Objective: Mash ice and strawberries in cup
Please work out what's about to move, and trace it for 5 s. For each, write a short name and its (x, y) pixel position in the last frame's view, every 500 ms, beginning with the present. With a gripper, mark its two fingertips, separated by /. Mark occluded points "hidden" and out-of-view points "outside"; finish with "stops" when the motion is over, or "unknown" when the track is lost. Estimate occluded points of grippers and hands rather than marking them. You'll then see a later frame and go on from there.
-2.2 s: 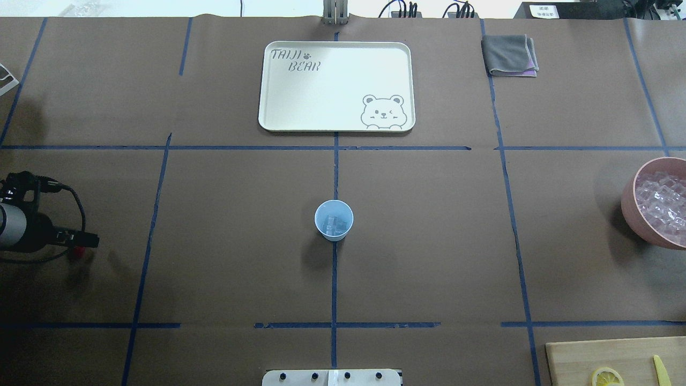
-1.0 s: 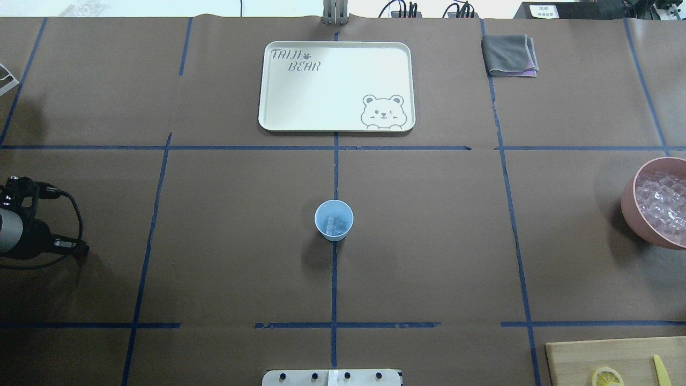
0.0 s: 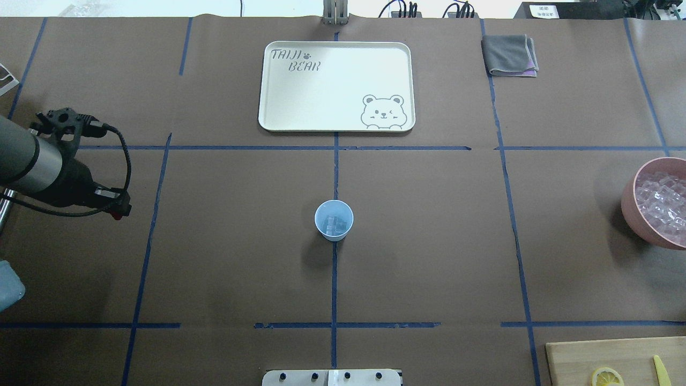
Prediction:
red strawberry: (117, 212) (199, 208) (279, 204) (316, 210) (342, 216) (342, 224) (328, 225) stops
robot's left gripper: (129, 199)/(144, 201) (196, 192)/(211, 194) (275, 204)/(291, 203) (325, 211)/(340, 209) (335, 217)/(351, 216) (330, 216)/(350, 214) (310, 214)/(352, 210) (206, 189)/(252, 195) (52, 155)/(96, 169) outside outside

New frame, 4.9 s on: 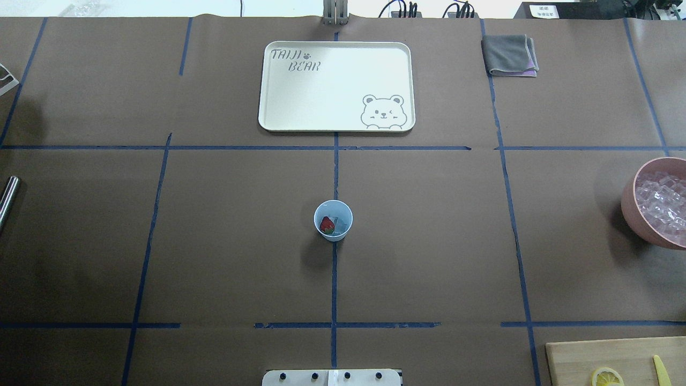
steel muddler with black tip: (4, 209) (4, 209) (4, 209) (4, 209) (4, 209) (4, 209) (14, 198) (24, 187) (53, 152) (109, 111) (191, 98)
robot's left gripper: outside outside/(2, 193) outside/(15, 182) outside/(19, 183) outside/(25, 191) outside/(27, 194) (10, 191)/(21, 193) (25, 173)/(35, 176) (69, 118)/(78, 124) (120, 72)/(128, 80) (205, 63)/(211, 74)

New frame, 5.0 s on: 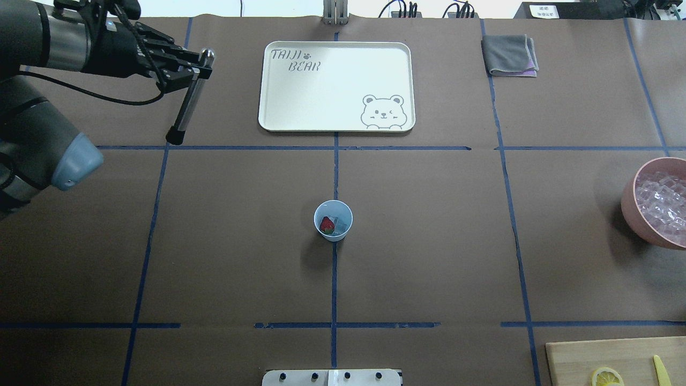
steel muddler with black tip: (190, 98) (256, 102) (296, 124) (325, 151) (330, 175) (329, 185) (326, 200) (326, 202) (325, 195) (315, 171) (292, 162)
robot's left gripper: (203, 63)/(210, 74) (268, 67)/(273, 80) (315, 99)/(321, 113) (329, 122)/(335, 136) (330, 151)/(336, 165) (329, 163)/(335, 176) (327, 177)/(332, 191) (327, 180)/(332, 194) (324, 165)/(330, 179) (318, 140)/(324, 153) (303, 128)/(311, 140)

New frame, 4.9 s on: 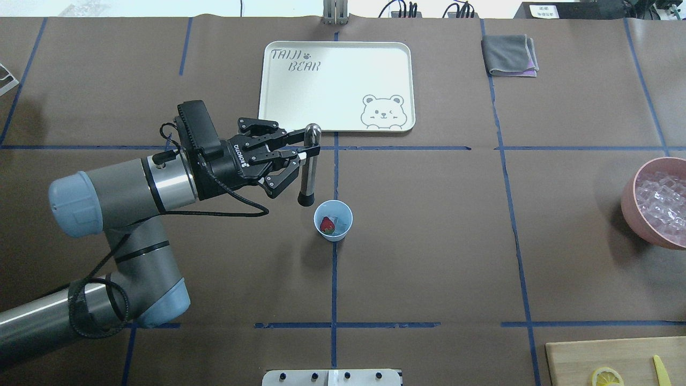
steel muddler with black tip: (309, 165) (253, 154) (197, 143) hidden hidden hidden hidden hidden hidden (4, 210) (4, 210)
robot's left gripper: (309, 131)/(316, 144) (273, 118)/(282, 129) (186, 102)/(196, 113) (73, 105)/(86, 115) outside outside outside outside outside/(12, 191) outside/(23, 191) outside/(10, 182)

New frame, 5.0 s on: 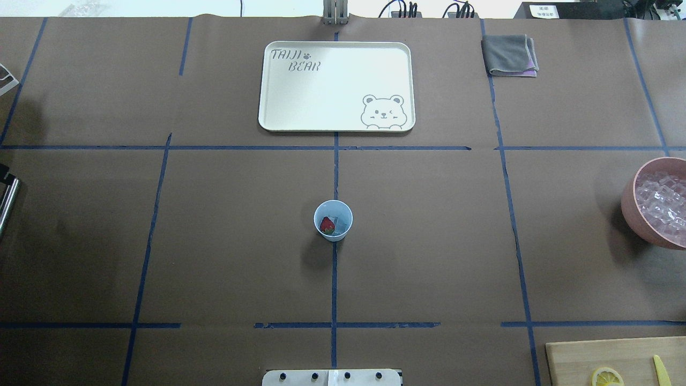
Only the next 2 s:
robot's left gripper: outside/(11, 183) outside outside outside outside

